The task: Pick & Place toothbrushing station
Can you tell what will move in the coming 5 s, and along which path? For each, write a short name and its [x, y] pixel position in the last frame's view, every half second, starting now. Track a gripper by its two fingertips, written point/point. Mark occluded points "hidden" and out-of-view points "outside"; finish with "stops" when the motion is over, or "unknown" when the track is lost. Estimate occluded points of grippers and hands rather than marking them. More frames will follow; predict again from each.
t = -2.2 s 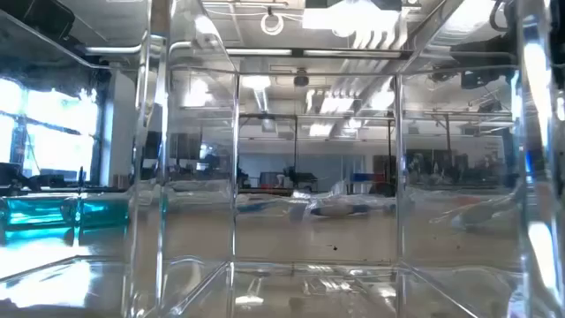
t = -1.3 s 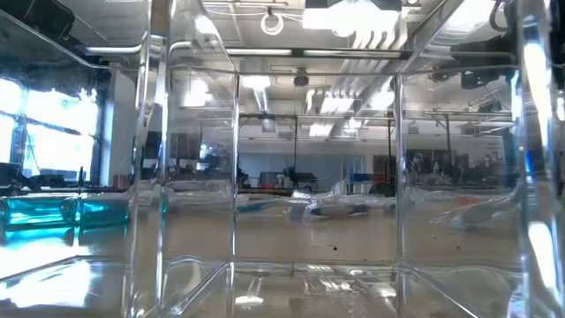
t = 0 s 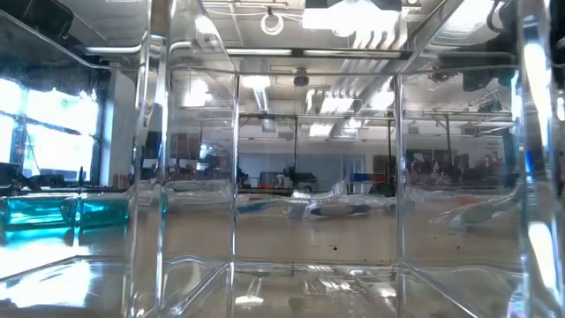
blue and white wrapped toothbrush: [163, 201] [163, 201] [163, 201] [163, 201] [163, 201] [163, 201] [163, 201] [162, 197] [160, 190] [156, 167] [138, 82]
left gripper: outside outside [110, 60]/[129, 49] [108, 53]/[132, 37] [108, 50]/[139, 32] [117, 87]/[154, 84] [128, 145]/[175, 150] [137, 171]/[183, 179] [145, 177]/[181, 184] [150, 165]/[177, 170] [141, 84]/[160, 83]

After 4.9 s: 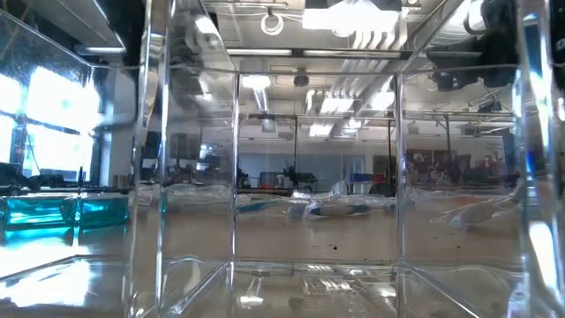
blue and white wrapped toothbrush: [146, 102] [108, 5] hidden hidden hidden [109, 18] [108, 43] [80, 56] [70, 71] [85, 97] [101, 123]
left gripper: [143, 102]/[163, 102] [132, 16]/[146, 11] outside outside outside outside outside outside outside outside outside

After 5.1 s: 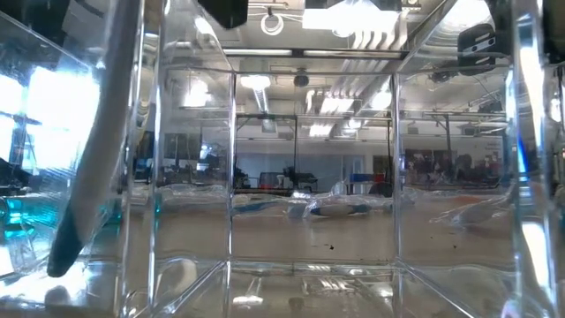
blue and white wrapped toothbrush: [104, 128] [115, 124] stops

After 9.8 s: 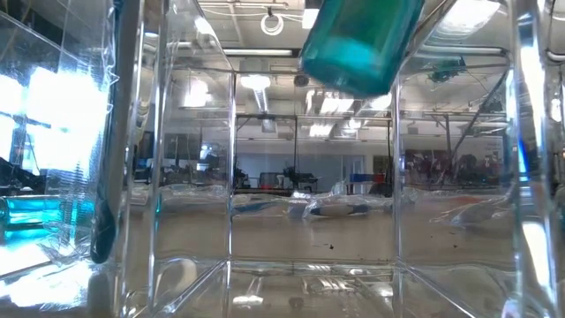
blue and white wrapped toothbrush: [117, 124] [228, 116] [296, 115] [303, 115] [298, 115] [284, 116] stops
teal mouthwash bottle: [362, 37] [399, 74] [432, 102] [434, 119] [428, 133] [432, 145] [434, 150] stops
clear acrylic organizer: [300, 163] [341, 161] [380, 165] [386, 166] [382, 166] [369, 162] stops
orange and white wrapped toothbrush: [478, 209] [495, 209] stops
right gripper: outside [381, 18]/[457, 19] [403, 46]/[460, 38] [403, 63]/[453, 55] [397, 76]/[443, 71] [395, 76]/[447, 63] [400, 72]/[452, 64] [409, 65]/[459, 69] [418, 58]/[465, 75] [444, 101]/[494, 105] [474, 173]/[515, 171]

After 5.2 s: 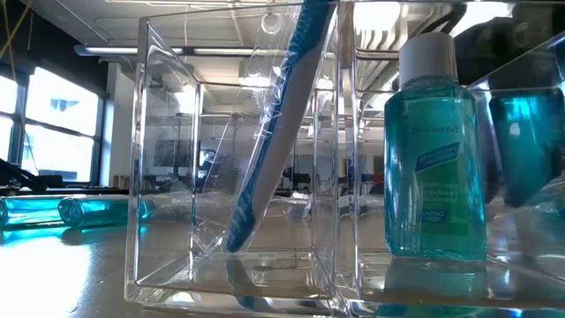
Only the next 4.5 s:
orange and white wrapped toothbrush: [499, 209] [505, 193] [512, 111] [519, 25] hidden hidden hidden hidden hidden hidden
right gripper: [484, 200]/[516, 203] [496, 195]/[513, 198] [496, 168]/[514, 170] outside outside outside outside outside outside [477, 72]/[516, 78]

